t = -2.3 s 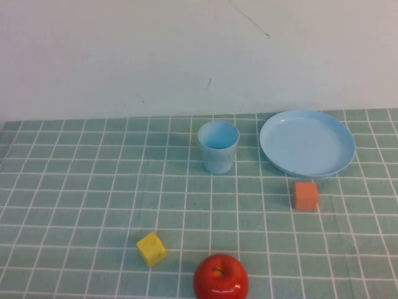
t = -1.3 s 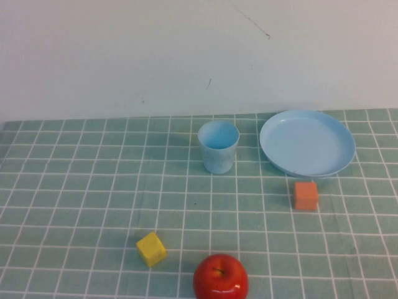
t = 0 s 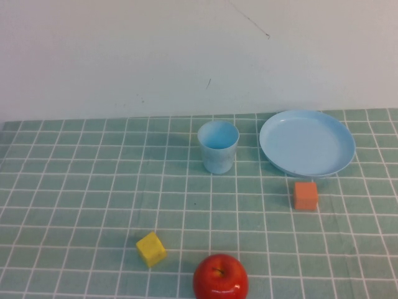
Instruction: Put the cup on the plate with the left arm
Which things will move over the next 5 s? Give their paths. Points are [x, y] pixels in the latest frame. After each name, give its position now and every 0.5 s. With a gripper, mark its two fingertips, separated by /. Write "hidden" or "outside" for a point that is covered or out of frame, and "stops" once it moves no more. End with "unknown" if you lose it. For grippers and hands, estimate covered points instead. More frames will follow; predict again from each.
light blue cup: [218, 147] [218, 147] [218, 147] [218, 147] [218, 147] [218, 147] [236, 125] [255, 103] [273, 103] [292, 133] [297, 138]
robot's left gripper: outside outside outside [91, 202]/[91, 202] [159, 119]/[179, 119] [178, 120]/[204, 121] [198, 145]/[216, 147] [217, 125]/[218, 125] [286, 91]/[287, 91] [283, 126]/[284, 126] [278, 127]/[287, 129]

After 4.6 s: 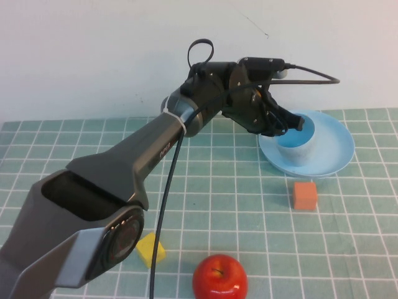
robot's left gripper: [282, 131]/[282, 131] [277, 125]/[290, 127] [259, 63]/[264, 65] outside outside [111, 93]/[111, 93] [127, 159]/[127, 159] [125, 157]/[126, 157] [3, 208]/[3, 208] outside outside

